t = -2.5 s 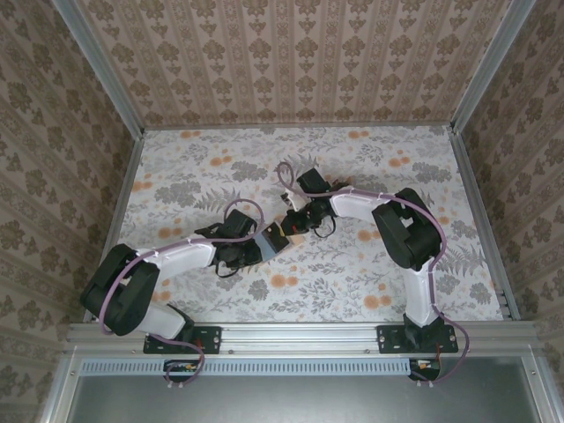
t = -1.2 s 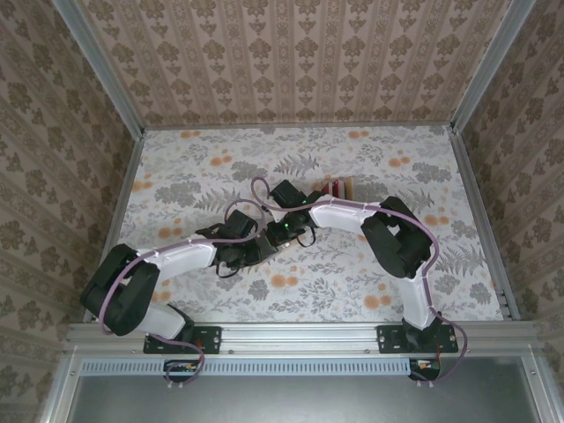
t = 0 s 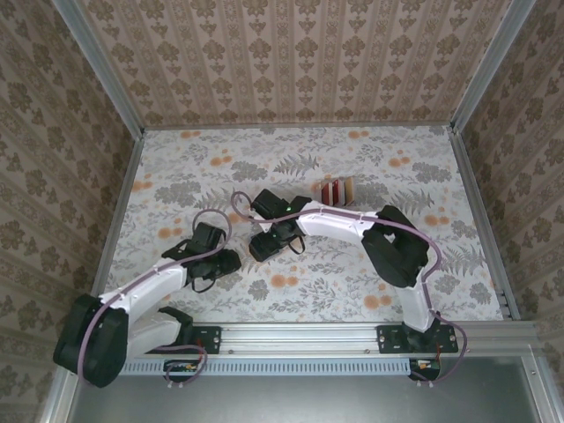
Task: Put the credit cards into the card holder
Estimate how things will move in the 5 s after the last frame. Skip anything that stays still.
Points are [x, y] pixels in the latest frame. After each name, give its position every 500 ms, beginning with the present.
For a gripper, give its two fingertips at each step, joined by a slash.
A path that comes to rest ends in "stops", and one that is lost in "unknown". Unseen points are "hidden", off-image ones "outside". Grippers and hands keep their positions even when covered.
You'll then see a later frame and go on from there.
robot's right gripper: [259, 254]/[278, 240] [259, 256]/[277, 241] [263, 254]/[277, 242] [263, 254]/[276, 244] [260, 254]/[275, 244] [260, 254]/[276, 244] [260, 256]/[276, 245] [260, 256]/[277, 244] [262, 255]/[276, 244] [261, 256]/[273, 248] [260, 257]/[272, 251]

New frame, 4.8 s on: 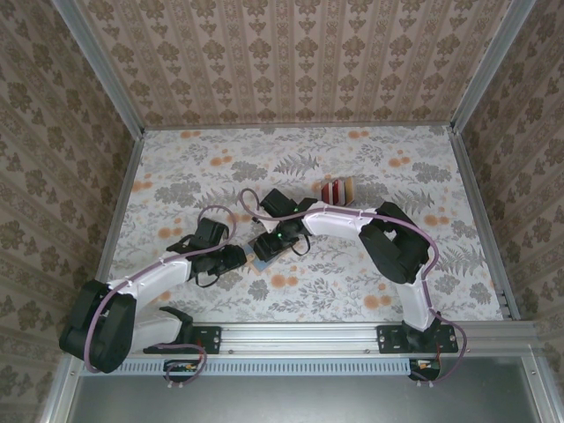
robot's left gripper: [232, 264]/[242, 259] [229, 254]/[238, 248] [236, 250]/[243, 245] [236, 253]/[242, 248] [236, 253]/[242, 248] [236, 254]/[242, 249] [236, 255]/[242, 250] [237, 255]/[244, 250] [242, 249]/[249, 243] stops

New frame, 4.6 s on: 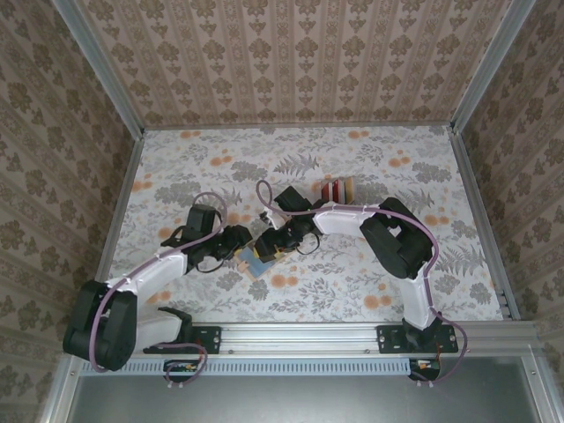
black credit card: [267, 250] [267, 250] [267, 250] [258, 258] [268, 254] [273, 251] stops
robot's left gripper: [244, 245]/[251, 238] [243, 247]/[250, 241] [254, 240]/[254, 240] [248, 248]/[248, 248] [263, 240]/[268, 240] [270, 241]/[282, 240] [272, 222]/[285, 220] [288, 211]/[300, 209] [308, 203]/[317, 200] [317, 204]/[326, 201] [317, 205]/[327, 202]
robot's right gripper: [257, 255]/[268, 253] [257, 255]/[267, 253] [256, 255]/[270, 253] [270, 248]/[286, 245] [278, 251]/[291, 248] [293, 252]/[308, 249] [327, 220]/[345, 220] [349, 194]/[367, 198] [338, 189]/[355, 193] stops

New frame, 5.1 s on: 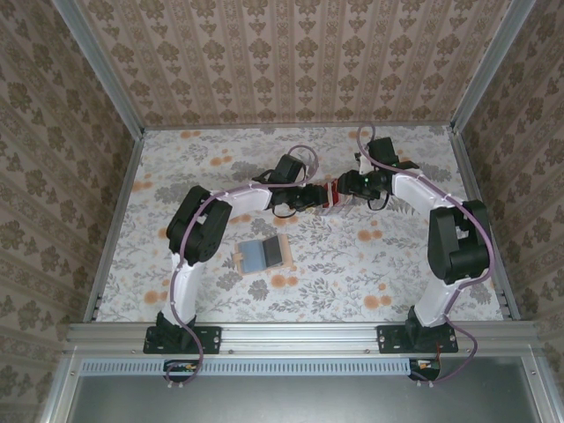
robot's right gripper: [338, 189]/[351, 192] [339, 187]/[351, 190] [352, 185]/[366, 189] [346, 190]/[357, 194] [345, 191]/[355, 194] [344, 190]/[355, 192] [342, 190]/[354, 192] [339, 190]/[351, 192] [340, 187]/[350, 188] [349, 185]/[353, 186] [356, 179]/[356, 179]

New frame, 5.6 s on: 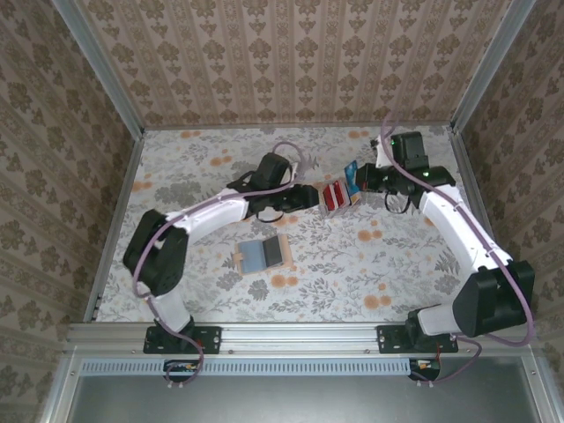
blue credit card: [352, 178] [318, 212] [283, 247] [272, 252] [267, 251] [263, 250] stops
robot's left gripper: [307, 204]/[318, 201] [251, 243]/[262, 240] [233, 263]/[244, 259] [233, 266]/[242, 262] [233, 266]/[242, 263] [233, 266]/[242, 263] [234, 266]/[243, 262] [236, 264]/[245, 261] [238, 262]/[246, 260] [241, 262]/[249, 259] [242, 260]/[251, 258]
robot's right gripper: [355, 178]/[356, 178] [298, 237]/[299, 237] [281, 253]/[281, 253] [275, 251]/[275, 251] [270, 250]/[270, 251] [267, 249]/[268, 249] [261, 251]/[262, 251] [266, 253]/[274, 252] [271, 250]/[274, 249] [265, 253]/[267, 253] [270, 252]/[273, 251]

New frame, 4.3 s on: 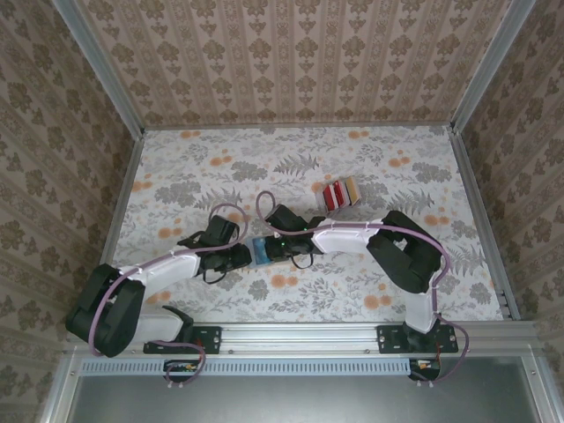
black credit card: hidden hidden [280, 247] [280, 247] hidden hidden hidden hidden hidden hidden [255, 251]
blue credit card: [262, 250] [261, 250] [262, 250] [262, 250] [264, 252] [266, 253] hidden hidden hidden hidden [276, 251]
robot's left gripper: [240, 262]/[247, 260] [242, 261]/[250, 259] [235, 250]/[246, 247] [249, 230]/[256, 228] [243, 248]/[249, 247] [251, 272]/[257, 271] [263, 275]/[269, 274] [278, 271]/[284, 271] [284, 231]/[293, 230] [298, 213]/[309, 212] [310, 210]/[321, 208]
robot's right gripper: [270, 252]/[272, 251] [265, 253]/[267, 253] [278, 252]/[281, 252] [291, 267]/[294, 266] [289, 254]/[293, 253] [272, 237]/[275, 236] [264, 234]/[268, 233] [303, 196]/[310, 196] [351, 189]/[363, 191] [364, 188]/[377, 192] [354, 187]/[367, 192]

